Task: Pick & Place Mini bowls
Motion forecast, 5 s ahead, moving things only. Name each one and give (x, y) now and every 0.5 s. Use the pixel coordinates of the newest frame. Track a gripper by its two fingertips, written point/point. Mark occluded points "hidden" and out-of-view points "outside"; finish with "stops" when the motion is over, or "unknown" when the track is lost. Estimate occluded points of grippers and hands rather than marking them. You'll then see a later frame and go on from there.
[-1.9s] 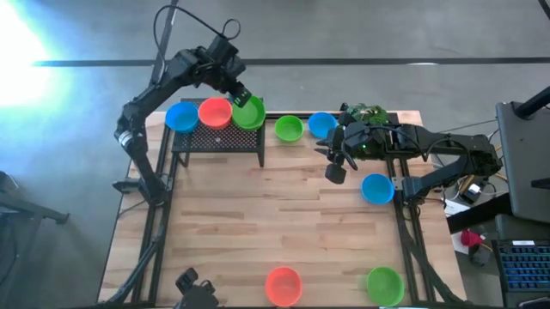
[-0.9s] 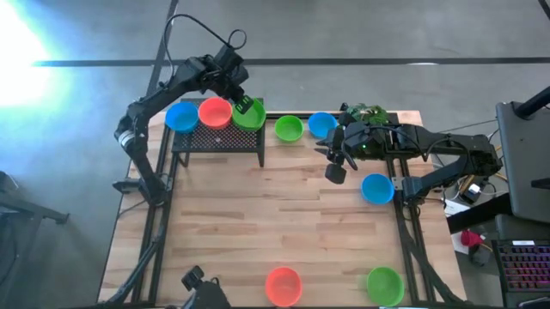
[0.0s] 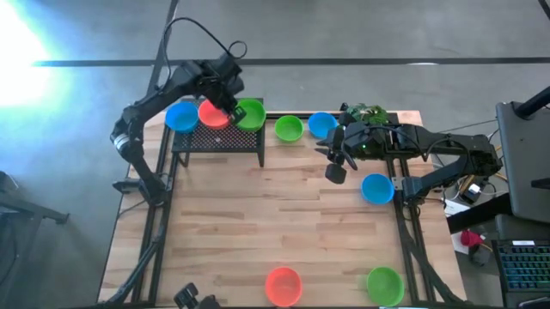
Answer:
blue mini bowl: (322, 125) (322, 125) (322, 125) (322, 125) (322, 125) (322, 125) (321, 127) (318, 132) (314, 136) (309, 139) (305, 136)
robot's left gripper: (233, 109)/(233, 109) (233, 101)/(233, 101) (233, 121)/(233, 121) (238, 133)/(238, 133) (238, 133)/(238, 133) (238, 133)/(238, 133) (238, 133)/(238, 133) (238, 133)/(238, 133) (243, 138)/(243, 139) (264, 135)/(266, 141) (285, 128)/(289, 133)
robot's right gripper: (316, 149)/(317, 145) (319, 140)/(321, 137) (322, 122)/(324, 119) (318, 132)/(323, 128) (316, 140)/(321, 135) (316, 136)/(320, 132) (317, 142)/(319, 139) (315, 142)/(315, 142) (311, 157)/(311, 157) (309, 156)/(309, 156) (308, 152)/(308, 152)

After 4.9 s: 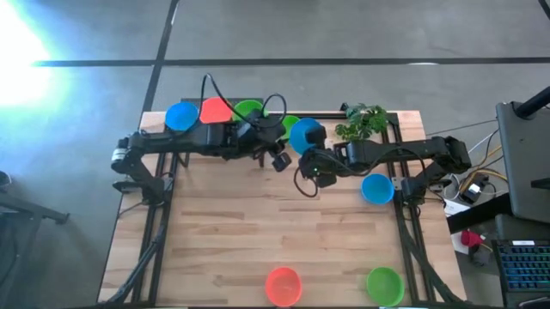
blue mini bowl: (306, 136) (303, 136) (300, 136) (298, 139) (297, 141) (294, 137) (274, 127) (243, 115) (216, 115) (188, 114) (183, 111)
robot's left gripper: (284, 131)/(287, 136) (285, 125)/(289, 129) (284, 127)/(288, 131) (285, 129)/(285, 129) (285, 131)/(285, 131) (283, 127)/(283, 127) (273, 118)/(273, 118) (231, 102)/(231, 102) (196, 109)/(196, 109) (177, 100)/(177, 100) (168, 99)/(168, 99)
robot's right gripper: (308, 152)/(308, 152) (303, 151)/(303, 151) (300, 152)/(300, 152) (300, 152)/(300, 152) (299, 156)/(298, 152) (297, 156)/(296, 149) (299, 148)/(300, 139) (313, 139)/(315, 131) stops

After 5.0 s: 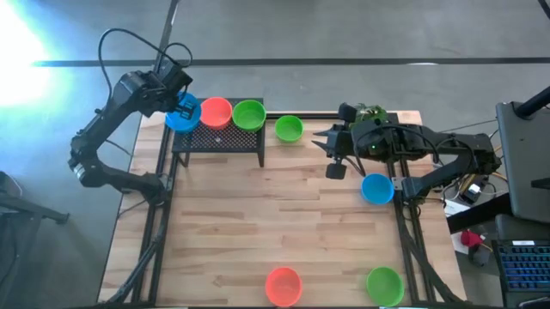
robot's left gripper: (168, 99)/(168, 99) (167, 103)/(167, 103) (167, 106)/(167, 106) (164, 104)/(169, 105) (167, 100)/(172, 101) (186, 116)/(190, 119) (213, 142)/(217, 146) (222, 153)/(225, 157) (224, 152)/(228, 156) stops
robot's right gripper: (313, 140)/(314, 135) (313, 140)/(314, 135) (313, 140)/(314, 135) (313, 140)/(314, 136) (313, 140)/(314, 136) (325, 144)/(326, 141) (343, 163)/(345, 161) (349, 176)/(352, 174) (361, 189)/(364, 188) (364, 193)/(370, 190) (359, 194)/(364, 191)

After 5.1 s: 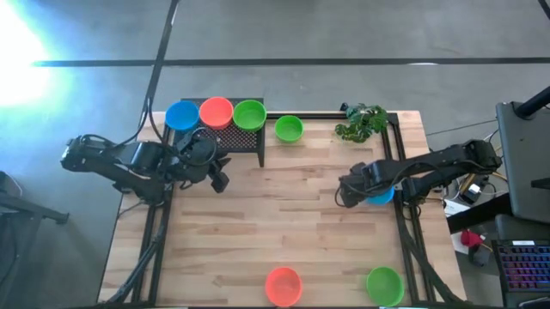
blue mini bowl: (377, 189) (375, 186) (356, 175) (333, 148) (317, 141) (304, 139) (297, 142) stops
robot's left gripper: (227, 154)/(231, 158) (228, 154)/(231, 158) (229, 153)/(232, 158) (243, 146)/(246, 151) (250, 139)/(253, 144) (259, 125)/(263, 127) (278, 131)/(282, 133) (282, 135)/(285, 138) (277, 134)/(281, 136) stops
robot's right gripper: (359, 194)/(365, 191) (358, 195)/(361, 194) (344, 189)/(344, 189) (328, 162)/(328, 162) (313, 155)/(313, 155) (306, 154)/(306, 154) (300, 158)/(300, 158) stops

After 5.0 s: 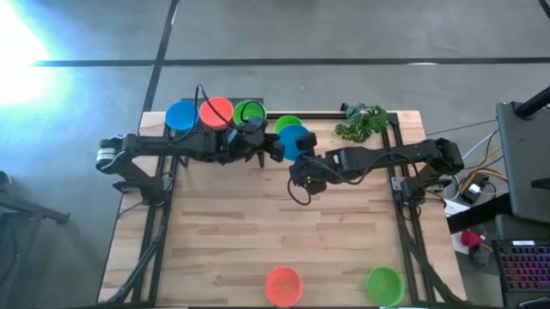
blue mini bowl: (294, 142) (293, 142) (290, 144) (290, 139) (263, 122) (229, 115) (211, 112) (200, 111) (189, 111) (183, 111) (182, 112)
robot's left gripper: (278, 135)/(279, 135) (278, 135)/(278, 135) (277, 136)/(277, 136) (274, 130)/(274, 130) (248, 112)/(248, 112) (215, 103)/(215, 103) (194, 97)/(194, 97) (191, 96)/(191, 96) (182, 93)/(182, 93) (173, 96)/(173, 96) (174, 99)/(174, 99)
robot's right gripper: (297, 158)/(297, 158) (297, 158)/(297, 158) (296, 161)/(295, 155) (301, 156)/(302, 148) (313, 144)/(315, 138) stops

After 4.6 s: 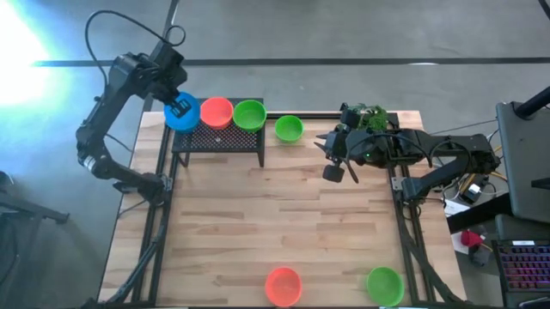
robot's left gripper: (172, 95)/(172, 95) (174, 99)/(174, 99) (173, 99)/(174, 101) (172, 98)/(175, 103) (172, 96)/(176, 100) (178, 97)/(182, 100) (178, 100)/(182, 104) (175, 95)/(179, 98) (195, 118)/(198, 122) (216, 129)/(219, 134) (221, 132)/(225, 136)
robot's right gripper: (315, 142)/(317, 138) (315, 142)/(317, 137) (315, 142)/(317, 137) (314, 140)/(316, 136) (314, 140)/(316, 136) (314, 141)/(316, 136) (315, 140)/(316, 137) (315, 136)/(317, 132) (306, 139)/(307, 135) (306, 133)/(307, 131) (305, 134)/(309, 132)

